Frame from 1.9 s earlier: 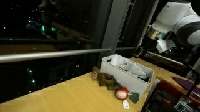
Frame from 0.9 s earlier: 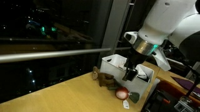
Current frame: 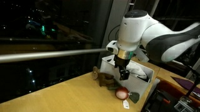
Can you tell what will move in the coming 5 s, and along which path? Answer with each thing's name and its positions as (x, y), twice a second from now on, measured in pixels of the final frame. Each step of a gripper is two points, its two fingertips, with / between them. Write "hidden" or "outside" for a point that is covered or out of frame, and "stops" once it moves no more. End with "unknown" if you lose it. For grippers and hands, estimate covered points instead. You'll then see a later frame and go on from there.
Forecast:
red plush radish with green leaves: (123, 93) (123, 94) (122, 94) (123, 87) (124, 76) (126, 64) (132, 60) (123, 63) (117, 66) stops
gripper: (116, 68)/(121, 79) (117, 79)/(123, 90) (115, 85)/(121, 96) (116, 87)/(118, 92) (115, 83)/(115, 84) (120, 60)/(120, 62) (136, 49)/(136, 50) (137, 48)/(136, 52) (129, 45)/(128, 53) (117, 47)/(116, 56) (106, 53)/(106, 63)

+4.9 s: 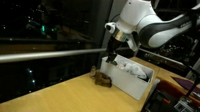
brown plush monkey: (101, 78) (101, 78) (101, 78) (101, 78) (101, 78) (101, 76) (107, 71) (121, 62) (137, 55) (127, 66) (123, 69)
gripper: (107, 52)/(107, 61) (100, 63)/(102, 73) (98, 70)/(101, 80) (99, 75)/(102, 85) (99, 78)/(101, 85) (98, 80)/(99, 82) (102, 74)/(103, 76) (120, 64)/(121, 66) (135, 57)/(135, 59) (136, 56)/(136, 60) (135, 54)/(134, 63)

